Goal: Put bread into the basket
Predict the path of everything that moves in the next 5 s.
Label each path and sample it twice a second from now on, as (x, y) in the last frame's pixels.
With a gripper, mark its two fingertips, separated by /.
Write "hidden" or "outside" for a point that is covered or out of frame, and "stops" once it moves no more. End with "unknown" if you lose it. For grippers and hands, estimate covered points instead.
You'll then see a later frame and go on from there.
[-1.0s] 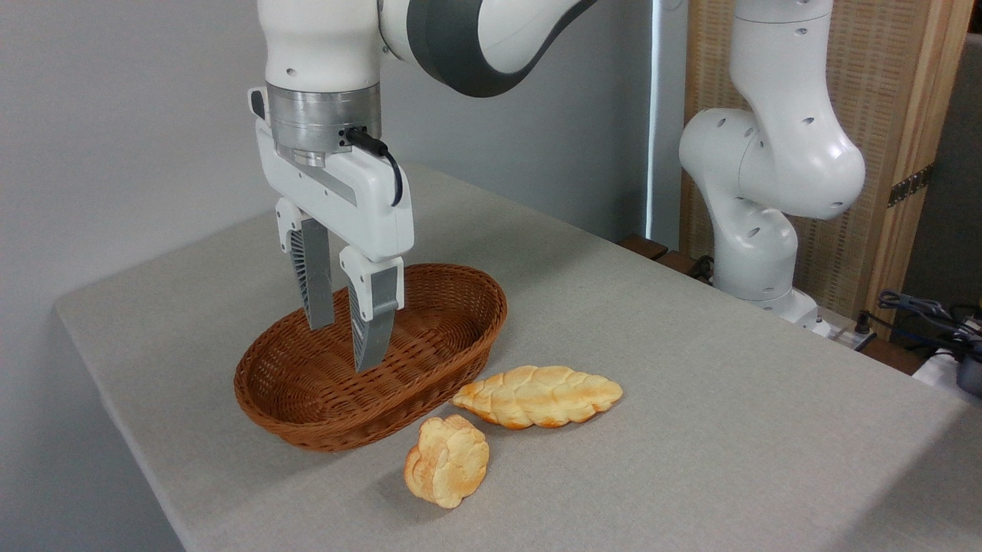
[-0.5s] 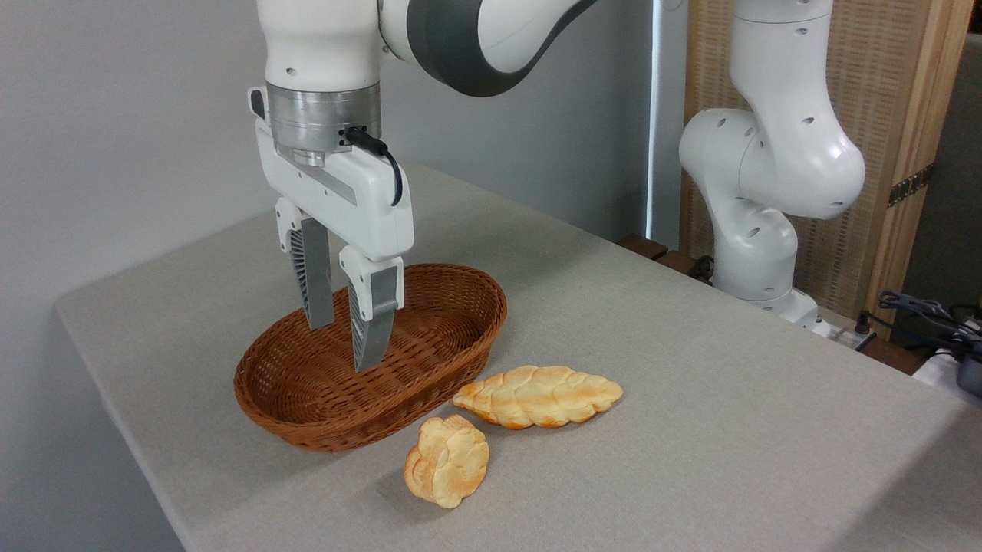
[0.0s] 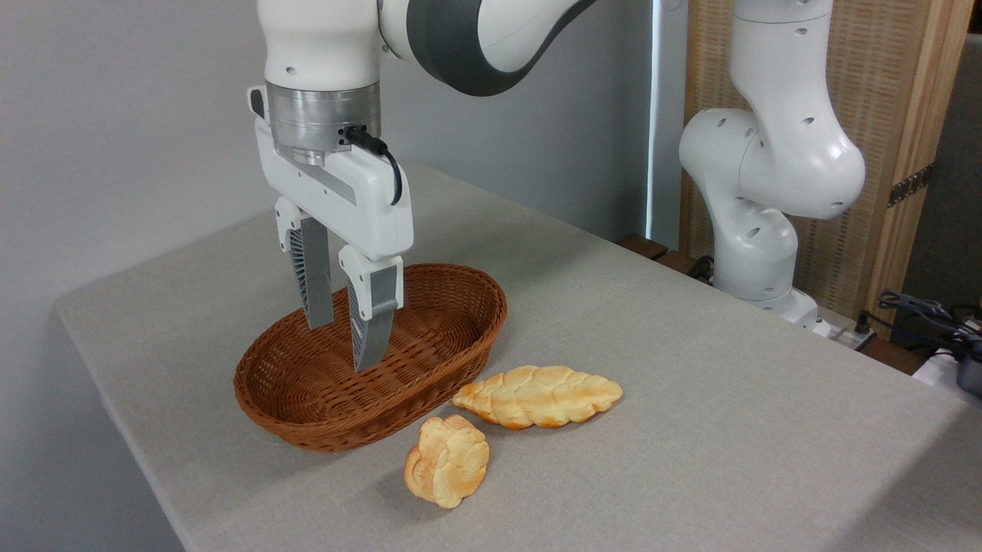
robot gripper: (365, 370)/(321, 327) (365, 370)/(321, 327) (438, 374)/(396, 327) (506, 380)/(470, 328) (549, 394)/(539, 333) (566, 417)/(558, 351) (558, 428)/(552, 362) (533, 435)/(534, 368) (525, 437)/(528, 370) (526, 423)/(529, 382) (525, 409)/(528, 380)

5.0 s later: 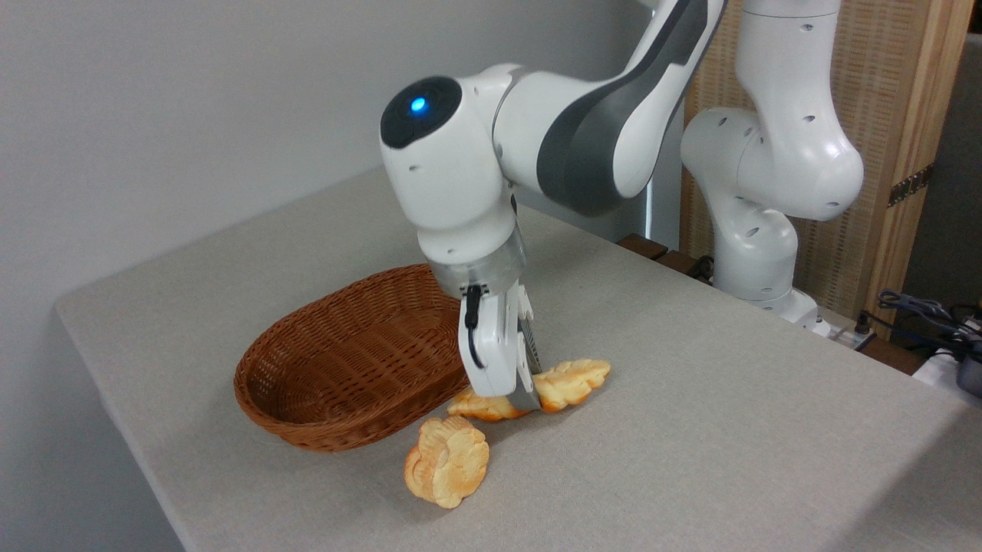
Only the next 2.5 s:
long braided bread: (529, 389) (525, 343) (468, 310) (417, 313) (404, 342) (390, 370)
robot gripper: (525, 409)/(528, 380) (524, 361)/(527, 333) (470, 326)/(472, 301) (422, 321)/(416, 294) (408, 333)/(391, 301) (394, 346)/(366, 307)

